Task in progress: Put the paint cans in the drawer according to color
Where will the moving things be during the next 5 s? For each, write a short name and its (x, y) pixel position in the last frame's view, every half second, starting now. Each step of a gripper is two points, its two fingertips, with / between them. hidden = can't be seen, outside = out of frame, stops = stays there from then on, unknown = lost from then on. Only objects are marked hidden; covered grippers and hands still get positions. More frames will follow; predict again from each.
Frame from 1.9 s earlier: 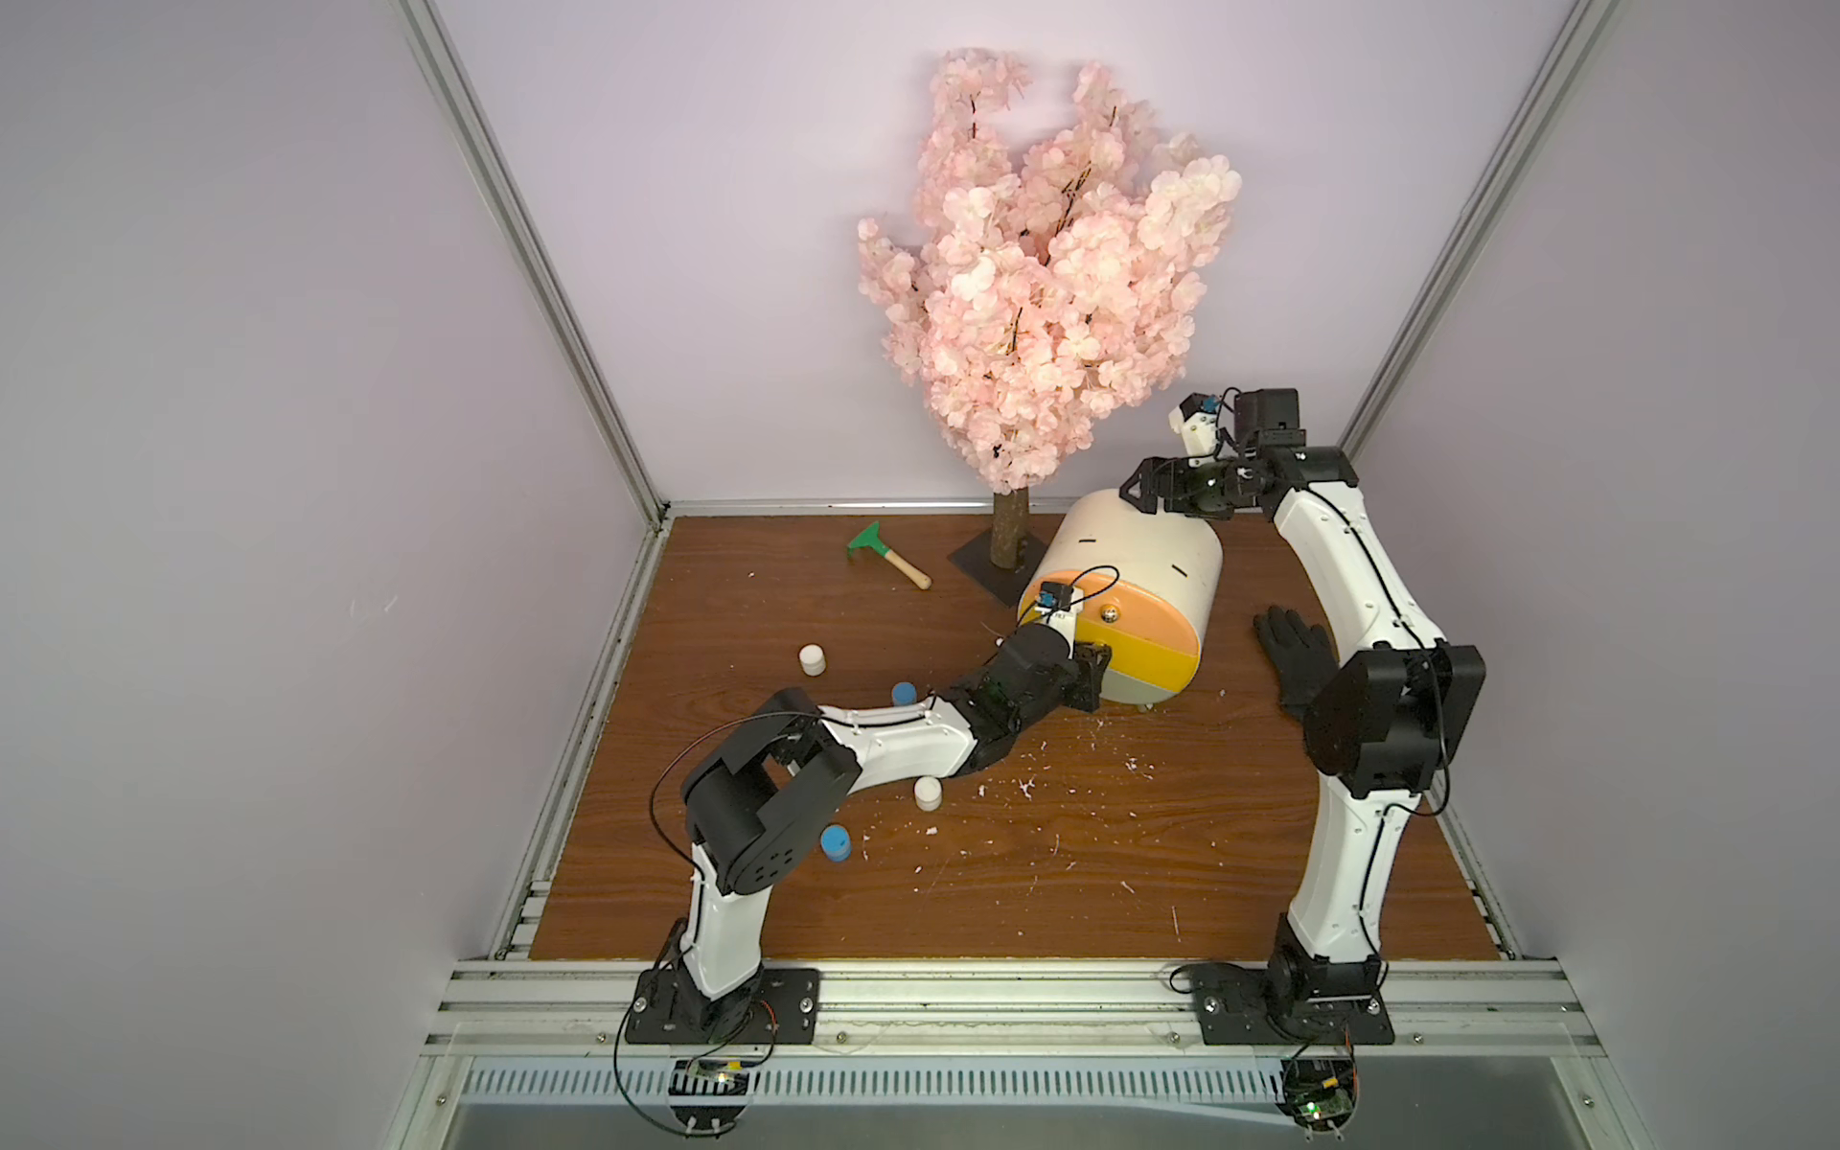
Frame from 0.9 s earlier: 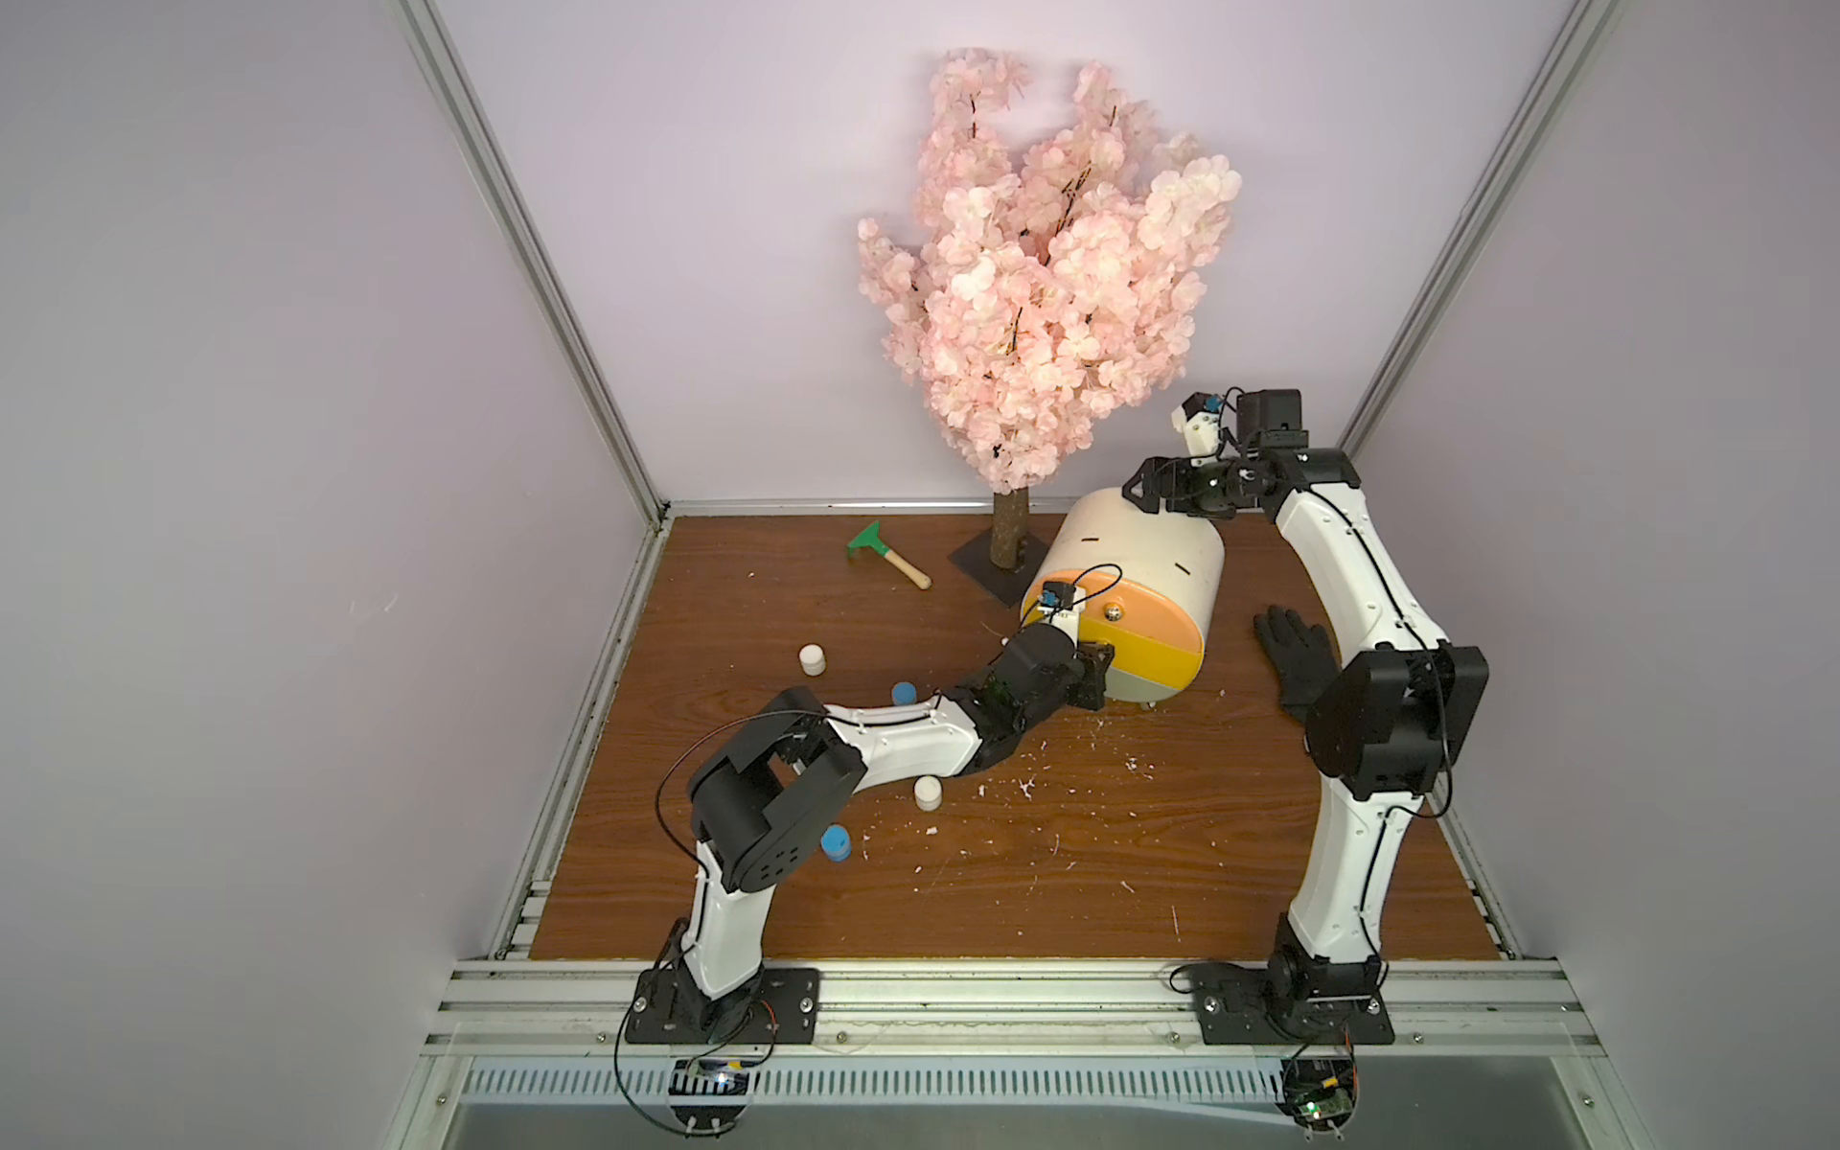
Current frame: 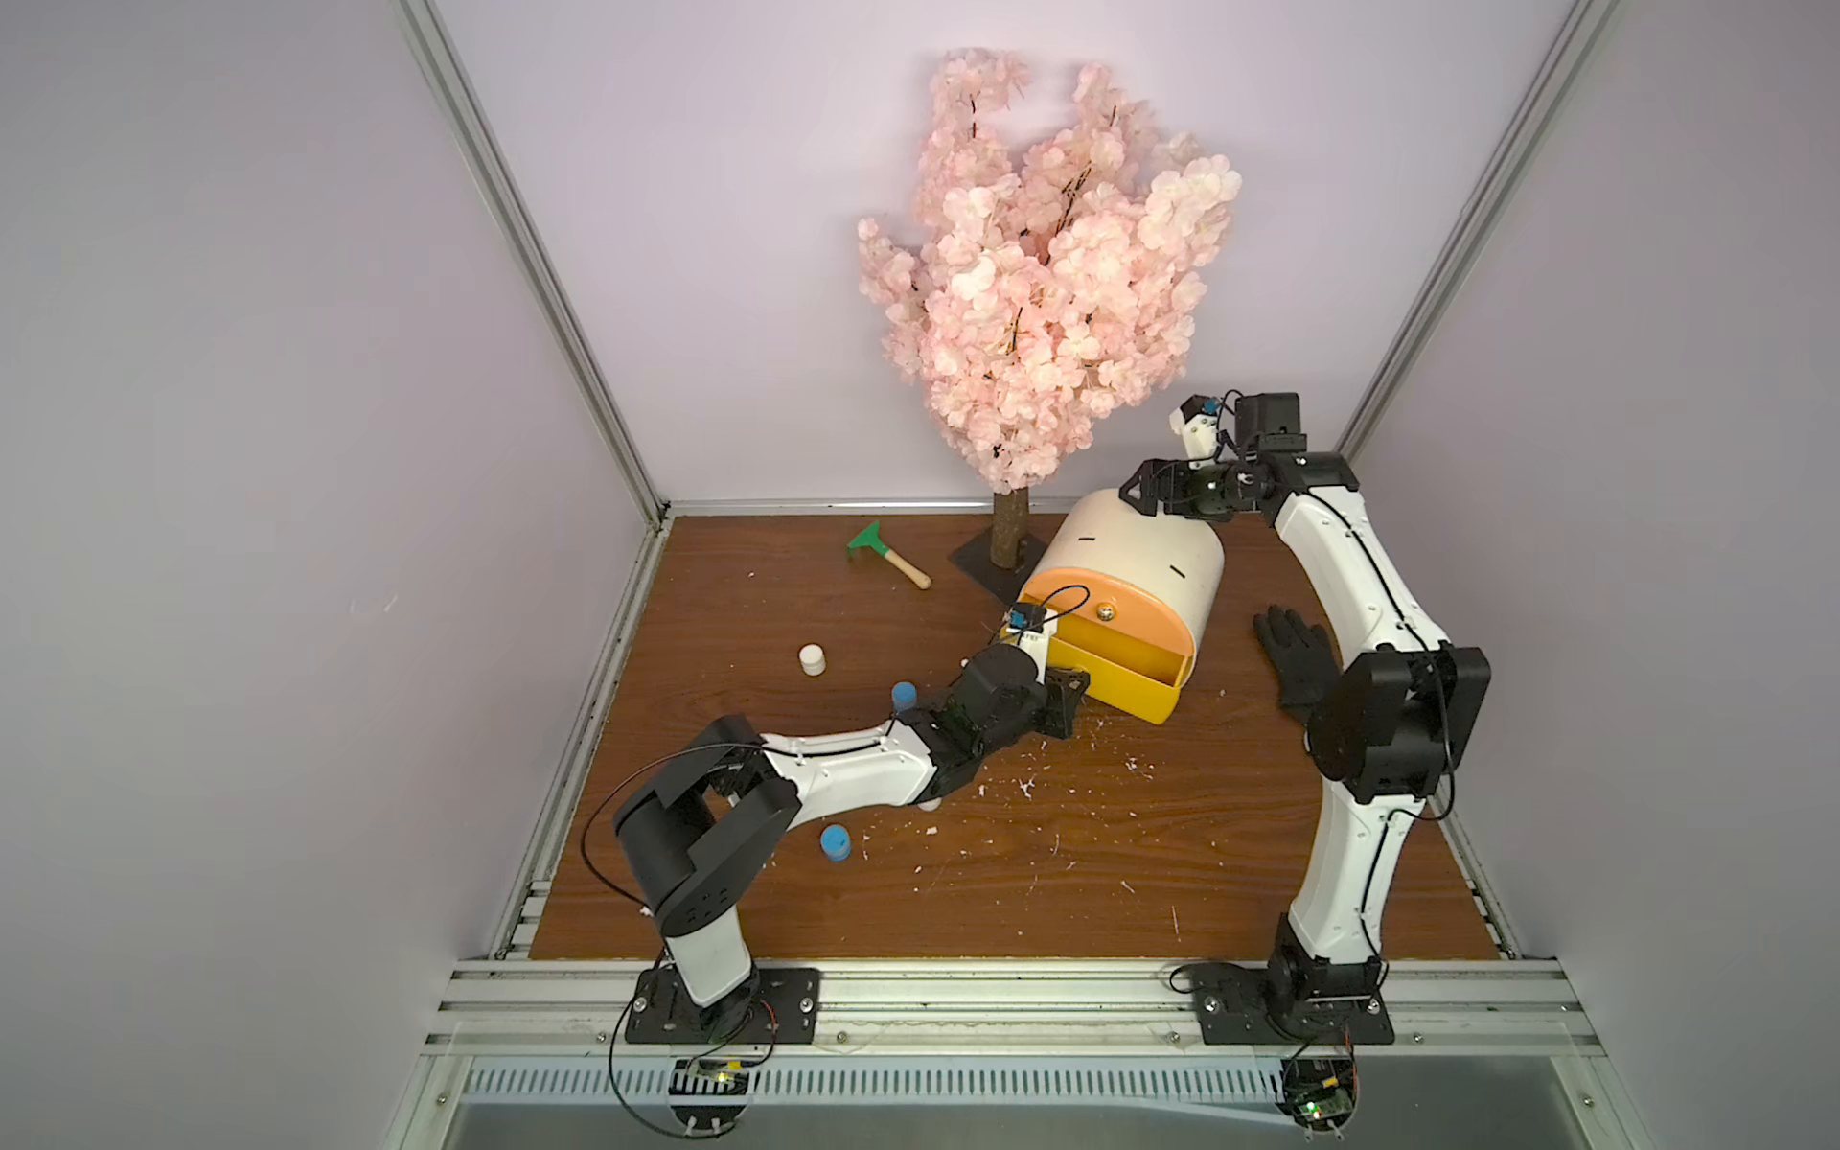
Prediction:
robot's left gripper: (1073, 675)/(1085, 678) (1060, 688)/(1072, 691) (1049, 688)/(1073, 693) (977, 645)/(1045, 659) (896, 721)/(938, 730) (904, 769)/(940, 782) (912, 776)/(948, 792) (914, 780)/(946, 794) (911, 786)/(939, 798) (936, 731)/(957, 739) (1023, 595)/(1045, 603)
robot's right gripper: (1121, 490)/(1170, 494) (1121, 490)/(1170, 494) (1121, 490)/(1170, 495) (1153, 512)/(1214, 517) (1182, 588)/(1253, 590) (1184, 595)/(1256, 597) (1184, 600)/(1255, 602) (1183, 604)/(1253, 606) (1183, 604)/(1253, 606) (1183, 607)/(1253, 608) (1179, 629)/(1248, 630)

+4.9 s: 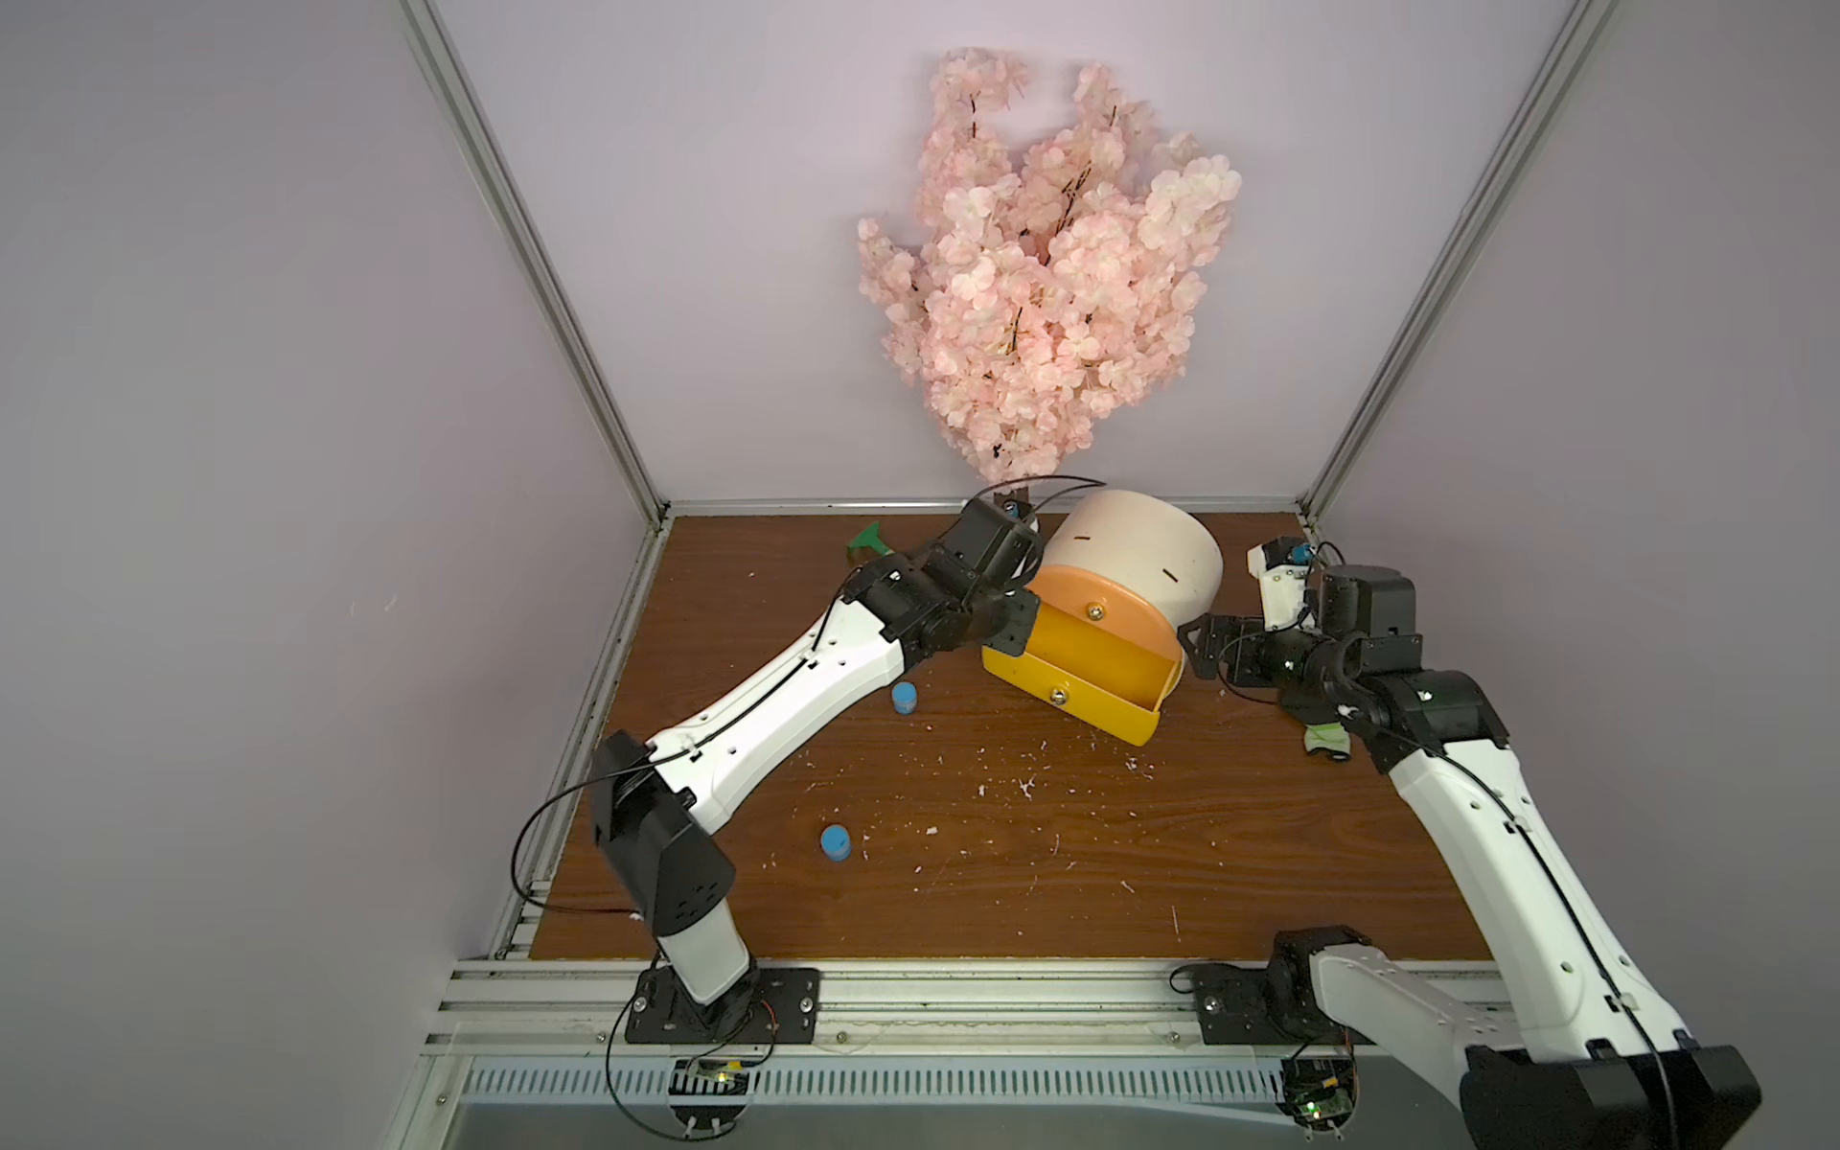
robot's left gripper: (1002, 608)/(1025, 616) (1030, 615)/(1051, 625) (1027, 627)/(1057, 642) (999, 585)/(1035, 600) (840, 586)/(882, 592) (792, 641)/(834, 642) (796, 648)/(835, 649) (802, 662)/(830, 662) (805, 659)/(826, 659) (850, 624)/(871, 626) (973, 596)/(995, 606)
robot's right gripper: (1177, 629)/(1247, 631) (1179, 630)/(1248, 631) (1179, 630)/(1249, 631) (1122, 628)/(1189, 617) (1026, 679)/(1089, 651) (1013, 682)/(1076, 652) (1016, 679)/(1080, 650) (1018, 678)/(1083, 649) (1023, 678)/(1089, 649) (1084, 639)/(1166, 621) (1148, 634)/(1235, 631)

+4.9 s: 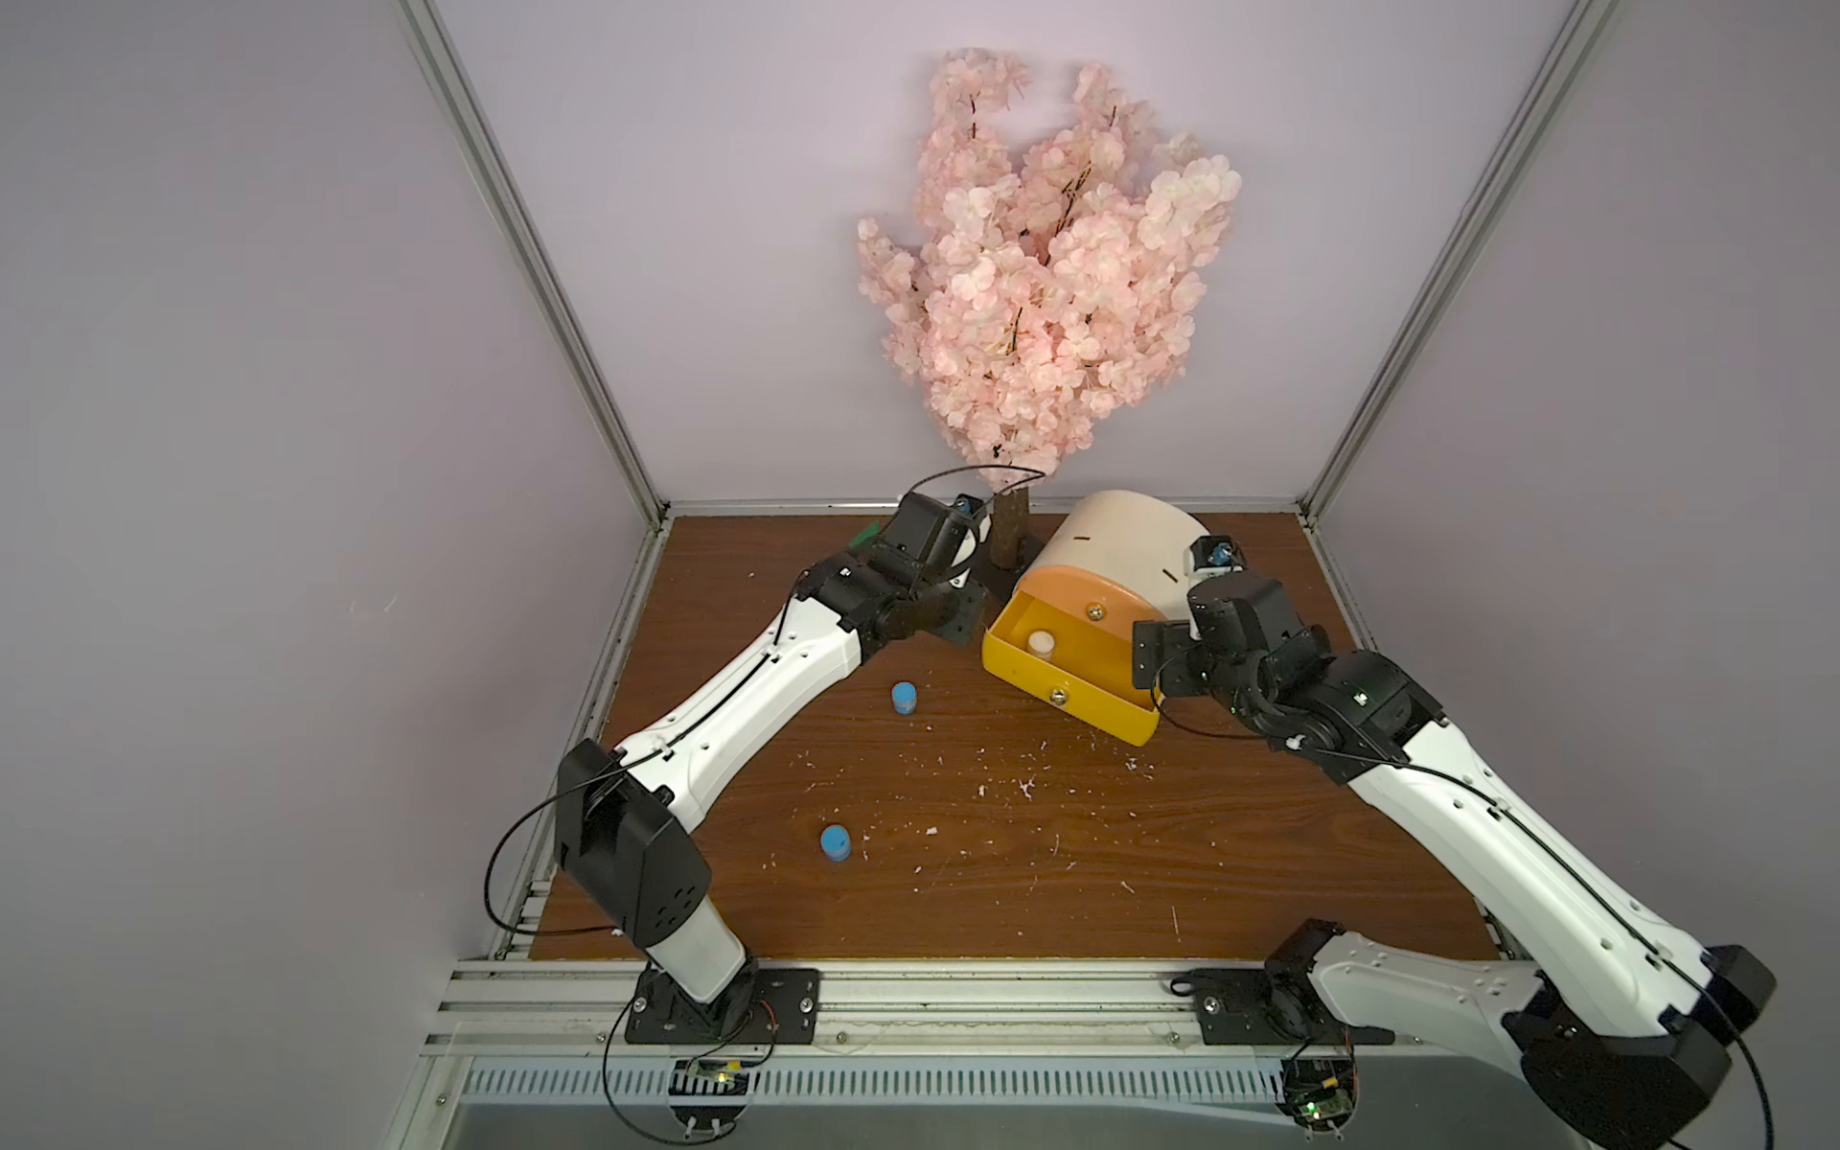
robot's left gripper: (956, 597)/(978, 606) (1056, 625)/(1077, 640) (1082, 636)/(1101, 652) (1087, 651)/(1109, 669) (1087, 649)/(1114, 672) (1067, 598)/(1098, 616) (990, 663)/(1026, 679) (1021, 704)/(1039, 714) (1037, 674)/(1051, 682) (1051, 662)/(1064, 670) (1065, 642)/(1079, 650)
robot's right gripper: (1135, 634)/(1222, 628) (1176, 633)/(1265, 637) (1166, 638)/(1252, 640) (1175, 649)/(1262, 652) (1169, 650)/(1255, 652) (1139, 636)/(1219, 635) (1148, 498)/(1220, 508) (1143, 469)/(1204, 481) (1126, 490)/(1183, 496) stops

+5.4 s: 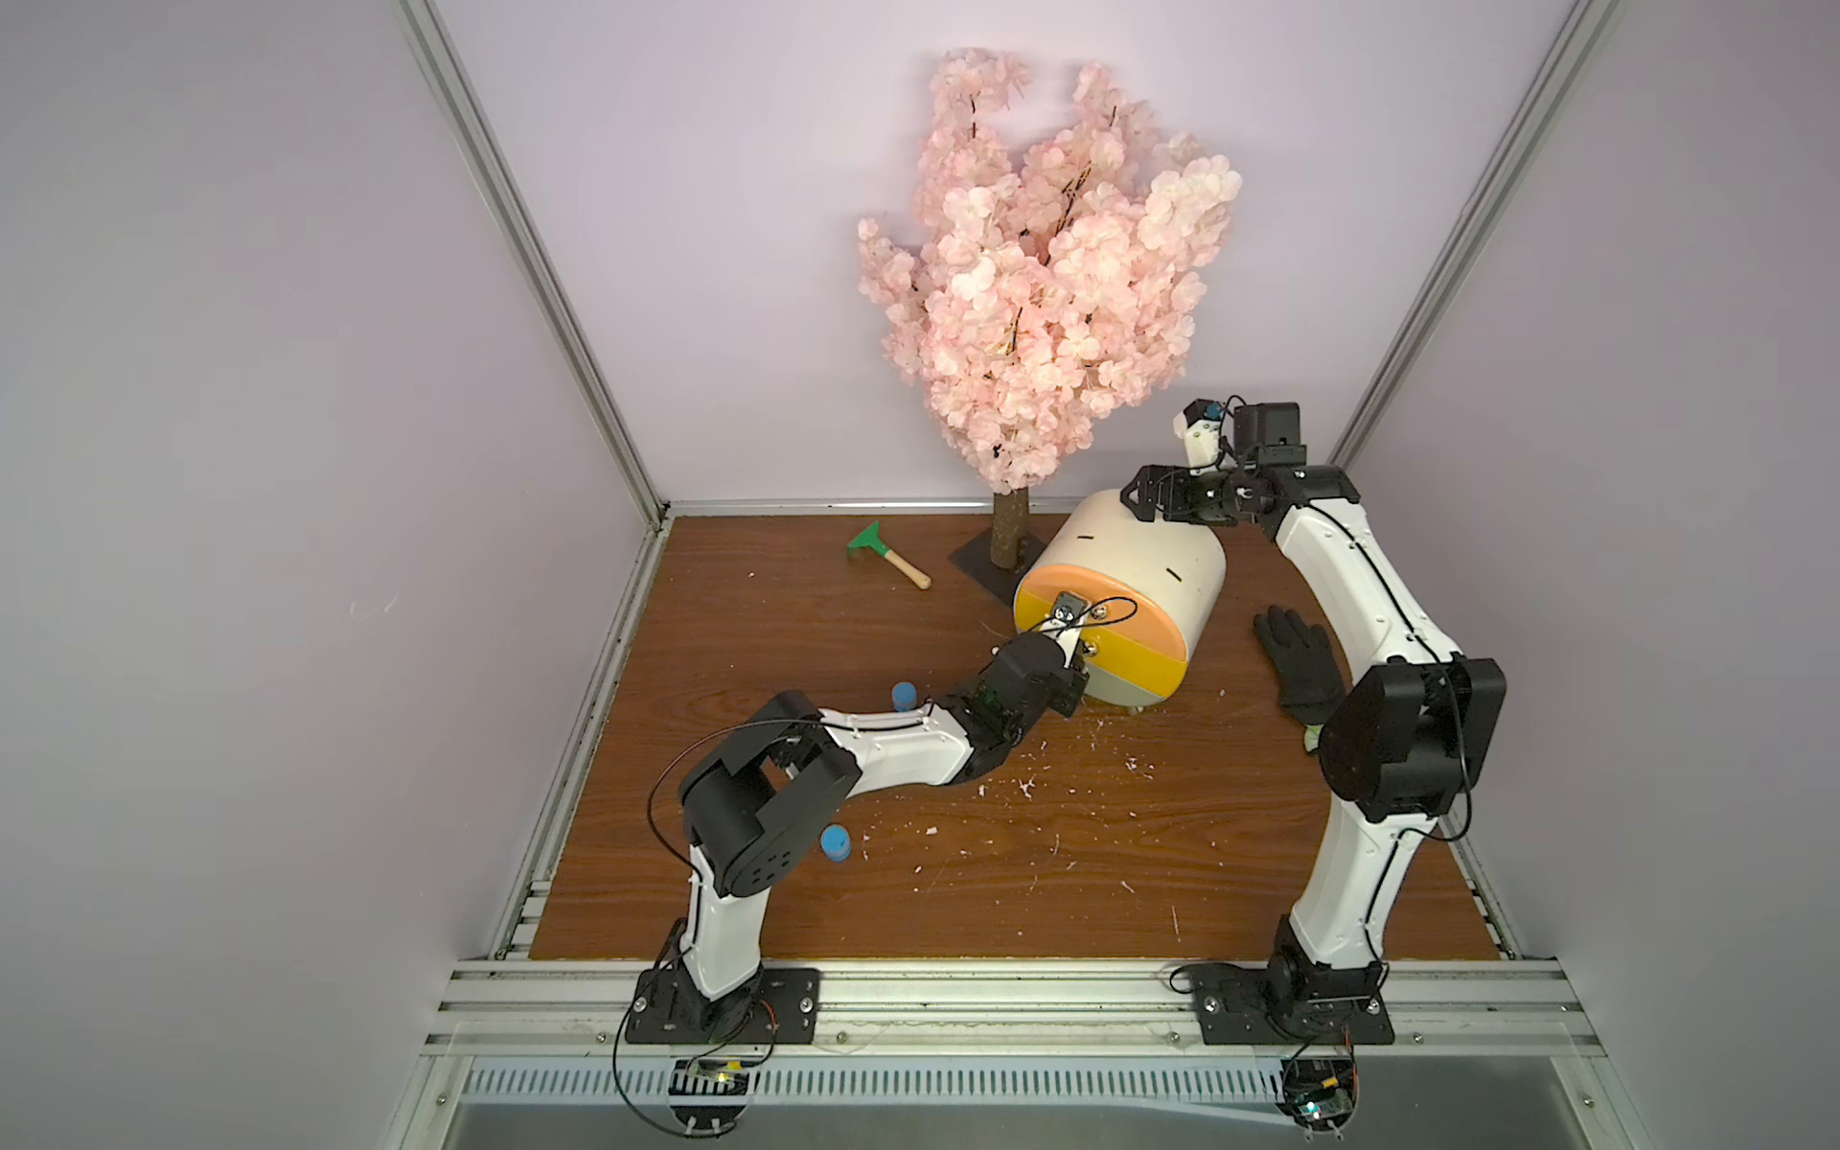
robot's left gripper: (1070, 638)/(1084, 646) (1055, 687)/(1088, 710) (1067, 677)/(1094, 694) (1073, 670)/(1094, 682) (1077, 672)/(1091, 681) (1055, 687)/(1068, 696) (1062, 678)/(1089, 695) stops

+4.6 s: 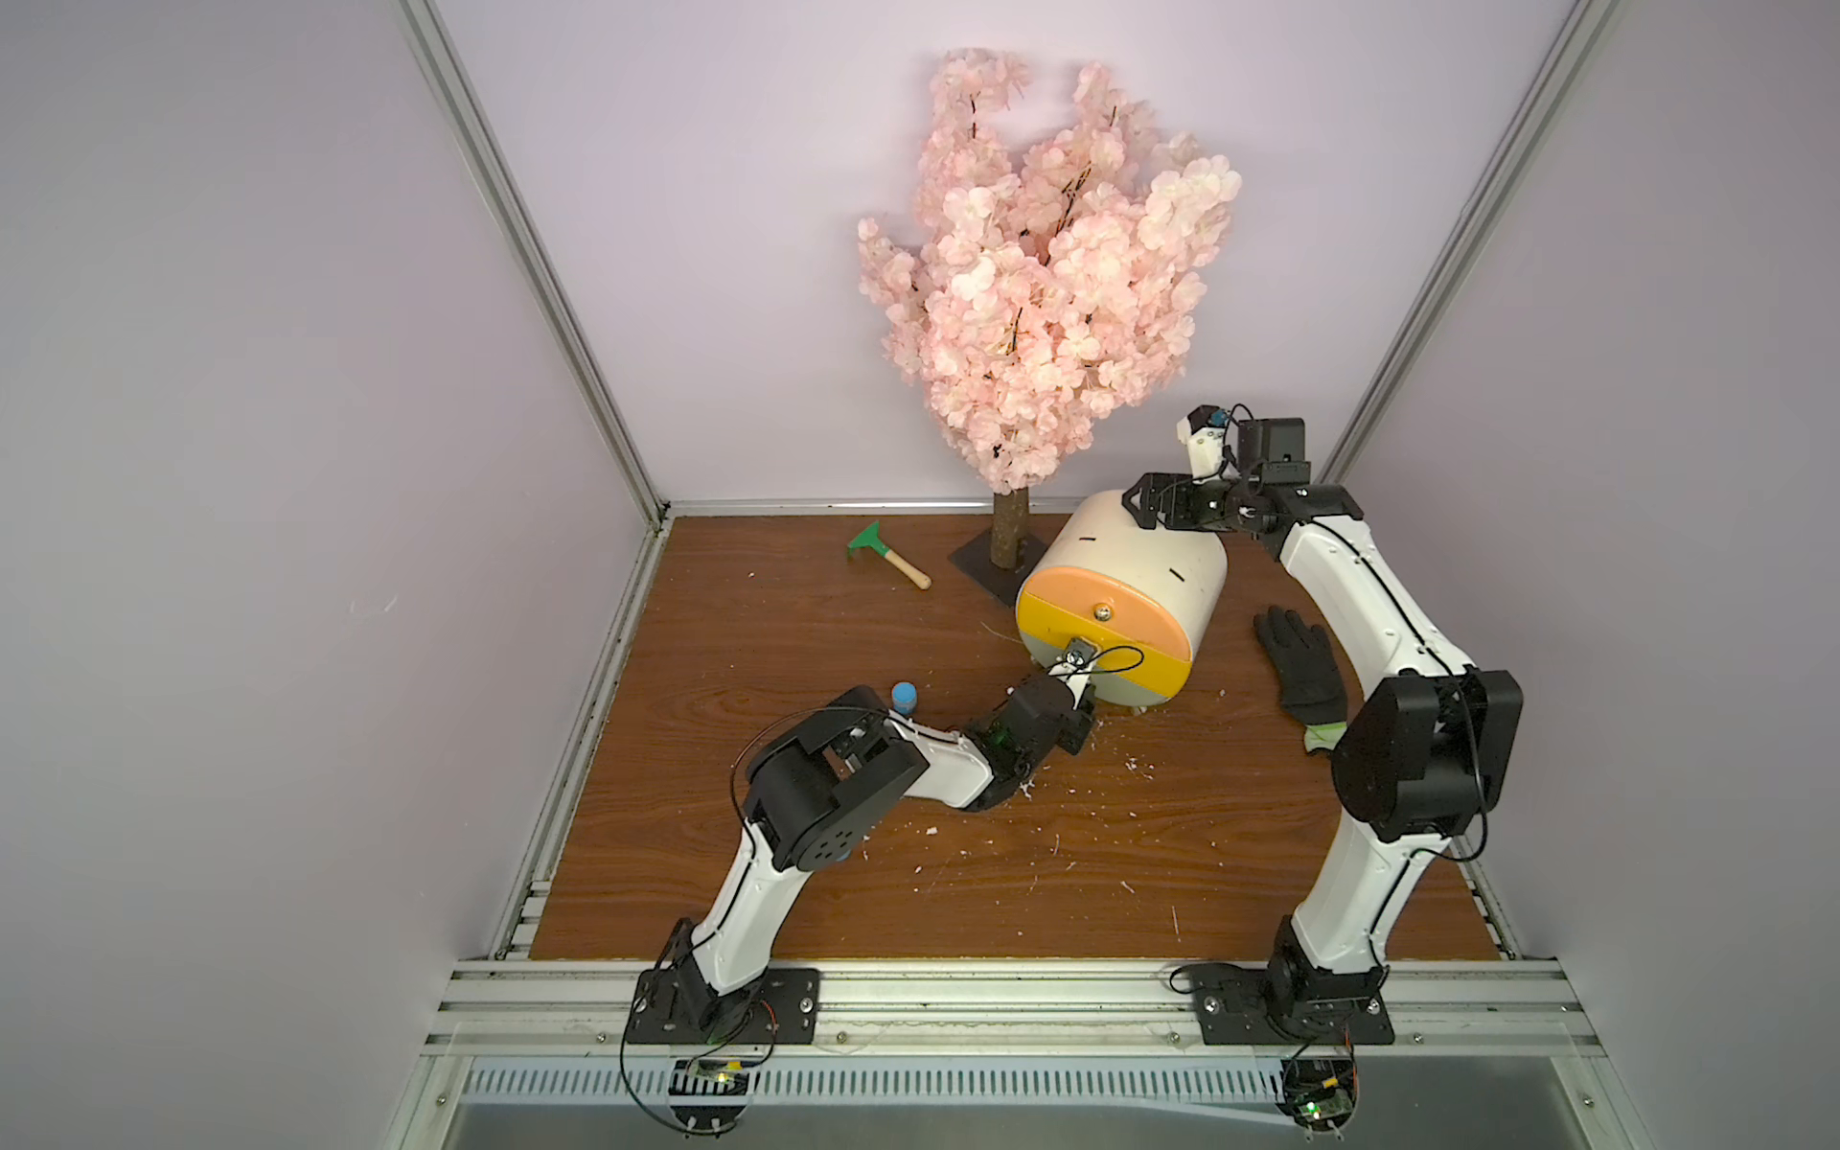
grey-green drawer: (1098, 676) (1098, 676) (1083, 678) (1065, 686) stops
robot's left gripper: (1070, 673)/(1092, 687) (1075, 673)/(1090, 682) (1064, 685)/(1076, 693) (1035, 709)/(1048, 716) (996, 671)/(1043, 693) (860, 671)/(937, 672) (823, 805)/(876, 793) (814, 840)/(860, 826) (820, 846)/(842, 839) (892, 703)/(916, 706) (978, 643)/(999, 652)
robot's right gripper: (1124, 500)/(1180, 501) (1124, 500)/(1180, 501) (1124, 501)/(1180, 502) (1123, 501)/(1179, 503) (1147, 501)/(1209, 506) (1163, 570)/(1234, 571) (1129, 628)/(1199, 623) (1131, 624)/(1201, 619) (1133, 624)/(1204, 619) (1137, 630)/(1209, 626) (1168, 620)/(1247, 620)

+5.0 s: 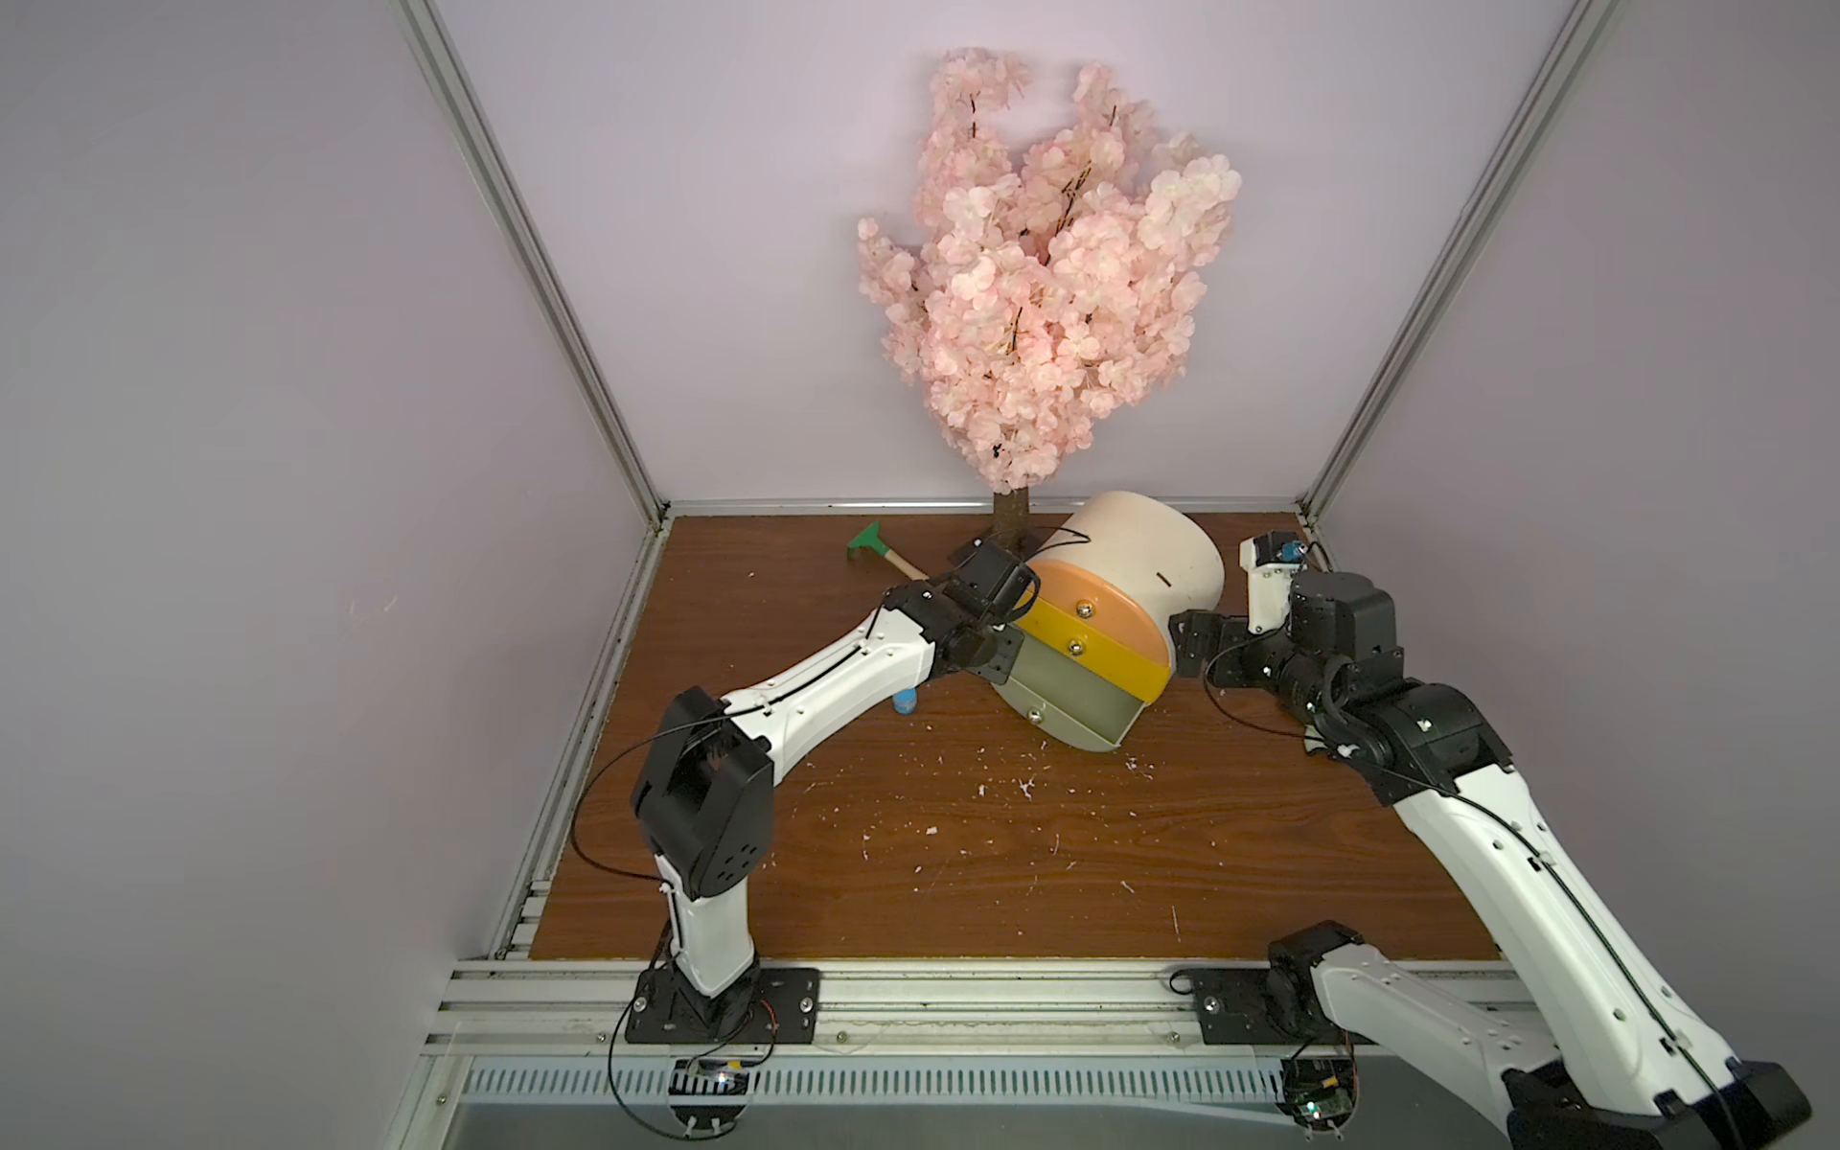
robot's left gripper: (978, 643)/(999, 652) (1008, 641)/(1027, 650) (1014, 648)/(1047, 663) (1006, 626)/(1041, 641) (900, 644)/(943, 652) (884, 672)/(929, 680) (885, 693)/(921, 697) (889, 693)/(912, 696) (920, 640)/(942, 643) (1025, 631)/(1047, 640) (1046, 657)/(1067, 667)
robot's right gripper: (1168, 620)/(1247, 620) (1169, 620)/(1248, 620) (1173, 619)/(1253, 619) (1171, 619)/(1250, 619) (1151, 647)/(1226, 643) stops

